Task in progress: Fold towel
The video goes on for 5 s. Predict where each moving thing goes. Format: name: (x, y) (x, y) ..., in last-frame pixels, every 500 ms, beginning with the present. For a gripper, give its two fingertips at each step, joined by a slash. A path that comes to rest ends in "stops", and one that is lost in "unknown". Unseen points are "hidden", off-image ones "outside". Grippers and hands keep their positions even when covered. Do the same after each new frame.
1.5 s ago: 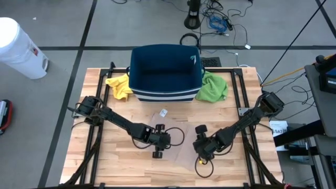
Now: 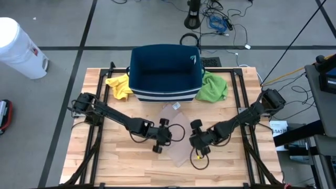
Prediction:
robot's left gripper: (172, 135)/(170, 141) (174, 142)/(173, 148) (170, 129)/(170, 135) (164, 128)/(165, 133) (162, 127)/(163, 133) (162, 129)/(163, 134) (164, 133)/(164, 133) (166, 137)/(166, 137) (168, 138)/(168, 139) stops
robot's right gripper: (193, 140)/(191, 136) (190, 135)/(188, 130) (186, 131)/(184, 127) (181, 123)/(179, 118) (180, 119)/(178, 115) (180, 120)/(178, 115) (180, 119)/(178, 115) (180, 121)/(178, 116) (179, 122)/(177, 118) (178, 122)/(176, 119) (177, 120)/(177, 120)

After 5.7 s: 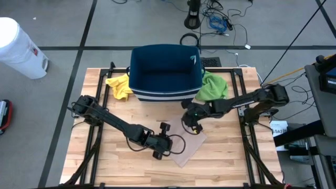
pale pink towel: (182, 141) (184, 145) (185, 148) (186, 150) (189, 149) (190, 149) (192, 150) (193, 151) stops
robot's left gripper: (172, 141)/(172, 141) (176, 145)/(176, 145) (177, 148)/(177, 148) (180, 153)/(180, 153) (185, 154)/(185, 154) (186, 155)/(186, 155) (188, 155)/(188, 155) (189, 155)/(189, 155) (189, 155)/(189, 155) (192, 156)/(190, 161) (193, 155)/(189, 162)
robot's right gripper: (182, 119)/(182, 119) (189, 127)/(189, 127) (190, 128)/(190, 128) (192, 138)/(192, 138) (196, 138)/(196, 138) (199, 137)/(199, 137) (203, 137)/(203, 137) (205, 135)/(203, 134) (207, 136)/(203, 131) stops

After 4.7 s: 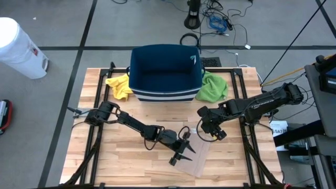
pale pink towel: (193, 153) (192, 153) (192, 153) (192, 153) (188, 150) (184, 146) (183, 143) (183, 139) stops
robot's left gripper: (196, 155)/(192, 162) (190, 154)/(186, 161) (187, 148)/(184, 155) (188, 148)/(185, 155) (188, 147)/(184, 154) (187, 140)/(184, 146) (181, 135)/(179, 141) (183, 132)/(181, 138) (184, 133)/(182, 140) (184, 136)/(181, 143) (183, 138)/(180, 144)
robot's right gripper: (205, 132)/(202, 127) (208, 139)/(205, 133) (207, 151)/(204, 145) (207, 157)/(205, 152) (198, 156)/(196, 150) (194, 150)/(192, 144) (193, 141)/(192, 135) (195, 140)/(194, 135) (192, 140)/(191, 134) (190, 135)/(187, 130) (189, 135)/(187, 132)

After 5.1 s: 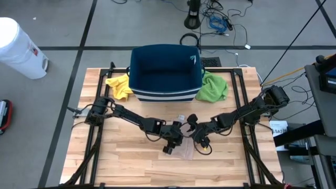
pale pink towel: (181, 139) (180, 139) (180, 139) (180, 139) (179, 139) (182, 138) (187, 139) (193, 141) stops
robot's right gripper: (189, 135)/(187, 131) (188, 137)/(186, 134) (187, 137)/(185, 134) (187, 136)/(186, 134) (184, 135)/(184, 135) (184, 132)/(184, 132) (194, 133)/(194, 133) (202, 140)/(202, 140) (208, 144)/(206, 141) (211, 151)/(208, 147) (206, 158)/(203, 154)

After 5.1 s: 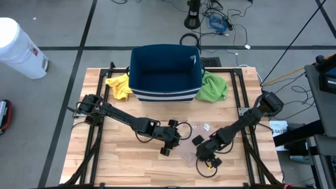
pale pink towel: (193, 142) (191, 133) (190, 131) (190, 131) (190, 131) (189, 131) (189, 131) (188, 130) (187, 130) (184, 130) (181, 131)
robot's left gripper: (182, 136)/(180, 144) (176, 136)/(173, 143) (175, 136)/(173, 143) (174, 133)/(173, 140) (173, 134)/(172, 139) (172, 132)/(171, 136) (170, 133)/(170, 134) (170, 133)/(170, 133) (169, 131)/(169, 131) (168, 135)/(168, 135) (165, 140)/(165, 140)
robot's right gripper: (203, 159)/(200, 156) (184, 148)/(183, 145) (181, 146)/(180, 143) (187, 146)/(185, 143) (186, 143)/(185, 140) (186, 143)/(185, 140) (185, 143)/(184, 140) (184, 144)/(183, 140) (182, 138)/(181, 135) stops

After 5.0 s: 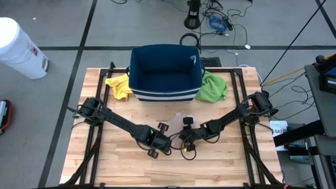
pale pink towel: (181, 131) (180, 130) (180, 130) (180, 130) (179, 130) (179, 130) (183, 133) (186, 137) (190, 143) (192, 145) (192, 147)
robot's left gripper: (165, 140)/(165, 140) (167, 143)/(167, 143) (168, 144)/(168, 144) (168, 144)/(168, 144) (168, 144)/(168, 144) (168, 144)/(168, 144) (171, 144)/(171, 144) (176, 148)/(176, 148) (184, 153)/(184, 154) (189, 153)/(188, 156) (189, 153)/(188, 155)
robot's right gripper: (181, 136)/(180, 132) (183, 135)/(182, 132) (191, 128)/(191, 123) (192, 127)/(191, 122) (191, 125)/(191, 122) (189, 121)/(189, 121) (191, 114)/(191, 114) (198, 118)/(198, 118) (202, 119)/(201, 116) (198, 131)/(196, 126) (195, 134)/(193, 131)

